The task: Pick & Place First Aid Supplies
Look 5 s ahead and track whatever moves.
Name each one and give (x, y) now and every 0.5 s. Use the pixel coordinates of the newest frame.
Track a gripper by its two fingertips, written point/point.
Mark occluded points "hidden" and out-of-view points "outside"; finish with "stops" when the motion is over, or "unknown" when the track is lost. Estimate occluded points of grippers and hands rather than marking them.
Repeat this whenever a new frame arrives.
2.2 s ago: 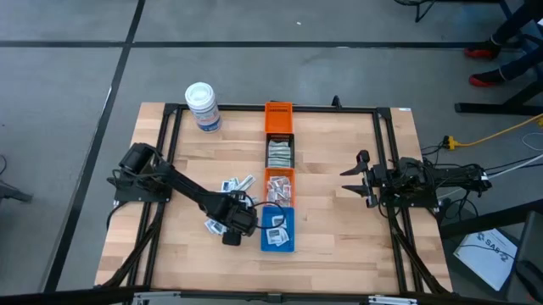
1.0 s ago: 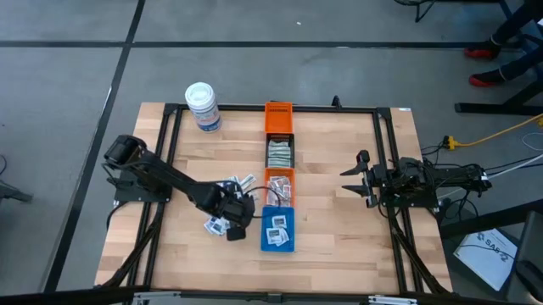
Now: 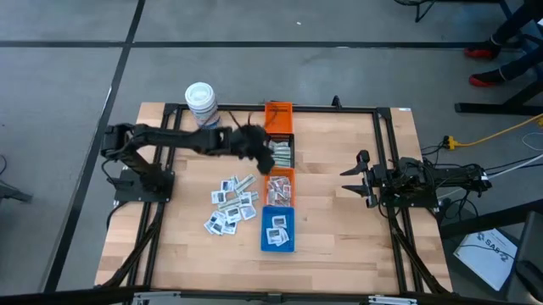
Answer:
blue and white wipe packet: hidden hidden hidden (279, 113) hidden hidden (278, 127) stops
robot's left gripper: (274, 151)/(274, 151) (272, 122)/(272, 122) (280, 116)/(280, 116) (278, 115)/(279, 118) (276, 112)/(279, 120) (274, 124)/(276, 133) (266, 163)/(265, 173) (246, 181)/(247, 190) (246, 181)/(247, 189) (246, 178)/(249, 185) (245, 179)/(247, 184)

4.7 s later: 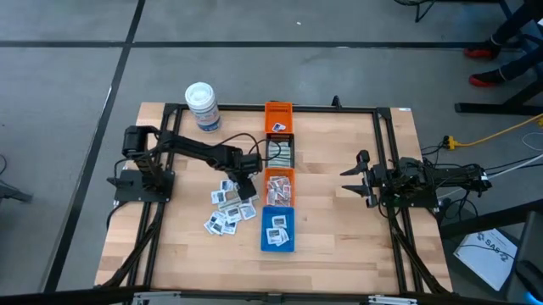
wrapped bandage strip: (246, 184) (247, 183) (247, 181) (251, 177) (262, 165) (271, 154) (275, 151) (280, 149) (283, 148) stops
robot's left gripper: (245, 178)/(248, 185) (245, 182)/(246, 183) (246, 184)/(246, 184) (254, 180)/(254, 180) (262, 169)/(262, 169) (271, 156)/(271, 156) (279, 145)/(279, 145) (281, 146)/(281, 146) (284, 142)/(283, 146) (279, 134)/(278, 143) (280, 146)/(279, 155)

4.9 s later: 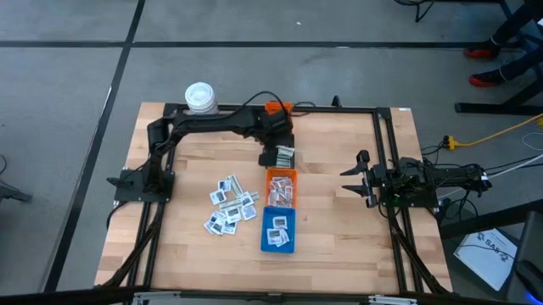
blue and white wipe packet: (229, 228) (229, 228) hidden hidden hidden hidden hidden hidden hidden (253, 226) (258, 206)
robot's left gripper: (279, 142)/(278, 150) (277, 169)/(275, 178) (253, 205)/(249, 213) (239, 219)/(235, 228) (235, 228)/(232, 236) (231, 231)/(229, 239) (233, 227)/(230, 235) (232, 231)/(232, 231) (235, 232)/(235, 232) (246, 236)/(246, 236) (267, 220)/(267, 220)

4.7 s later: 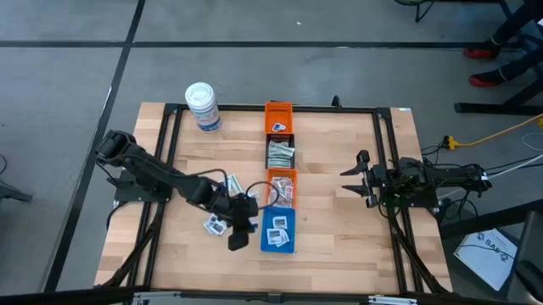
blue and white wipe packet: (253, 226) (262, 192) (270, 158) (277, 131) hidden hidden hidden (274, 129) hidden hidden (274, 129)
robot's left gripper: (255, 231)/(255, 232) (274, 209)/(274, 209) (285, 163)/(285, 163) (279, 132)/(279, 132) (279, 122)/(279, 122) (280, 120)/(280, 120) (277, 114)/(277, 119) (280, 116)/(280, 122) (284, 143)/(283, 150) (268, 182)/(266, 189) (240, 213)/(238, 220)

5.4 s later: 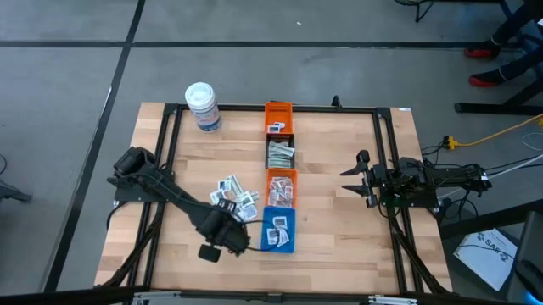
white square packet: hidden hidden hidden hidden hidden hidden hidden (254, 219) hidden (276, 226) (276, 223)
robot's left gripper: (224, 228)/(221, 234) (219, 231)/(216, 237) (219, 230)/(217, 235) (222, 231)/(221, 232) (226, 234)/(226, 234) (229, 238)/(229, 238) (241, 238)/(241, 238) (258, 221)/(258, 221) (274, 222)/(274, 222) (277, 226)/(277, 226) (277, 223)/(277, 226)

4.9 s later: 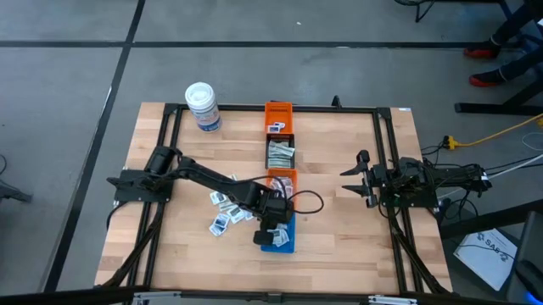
robot's left gripper: (277, 223)/(277, 225) (278, 221)/(277, 229) (266, 218)/(264, 226) (241, 220)/(239, 227) (225, 219)/(222, 226) (221, 223)/(219, 229) (222, 222)/(219, 228) (222, 223)/(221, 228) (221, 226)/(221, 226) (230, 228)/(230, 228) (251, 210)/(251, 210)

